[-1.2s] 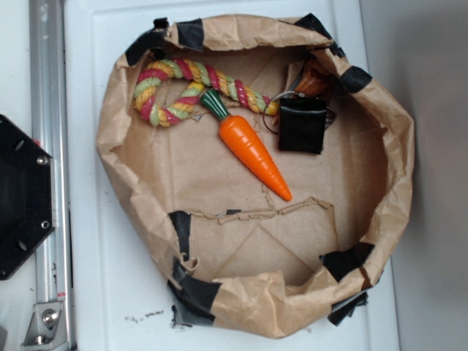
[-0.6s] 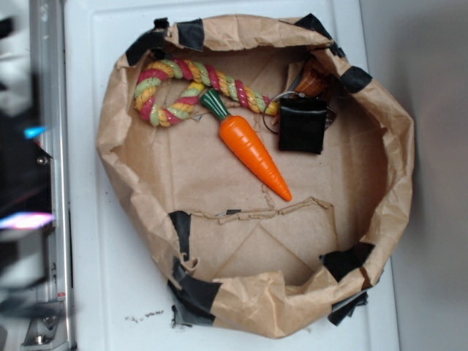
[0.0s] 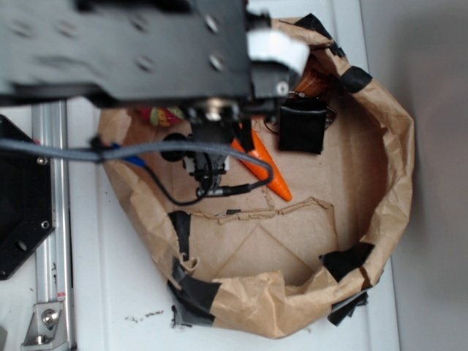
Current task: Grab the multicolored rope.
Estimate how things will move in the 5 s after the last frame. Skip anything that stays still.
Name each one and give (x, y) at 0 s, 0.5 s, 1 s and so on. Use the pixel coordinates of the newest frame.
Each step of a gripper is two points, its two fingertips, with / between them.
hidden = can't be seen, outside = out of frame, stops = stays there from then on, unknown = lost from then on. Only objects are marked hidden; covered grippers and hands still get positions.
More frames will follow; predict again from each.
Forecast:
multicolored rope: (194, 91) (194, 91) (194, 91) hidden hidden hidden hidden hidden (208, 88) stops
orange toy carrot: (247, 146) (247, 146) (247, 146) (247, 146) (247, 146) (247, 146) (248, 147) (249, 147) (250, 148) (239, 156) (229, 164)
gripper: (214, 48)/(212, 113) (188, 63)/(186, 128) (183, 51)/(179, 110) (194, 61)/(186, 112) (206, 58)/(198, 108) (220, 55)/(212, 104) (235, 48)/(228, 97) (251, 38)/(245, 87) (272, 45)/(267, 97) (266, 50)/(260, 97) (261, 55)/(252, 98)

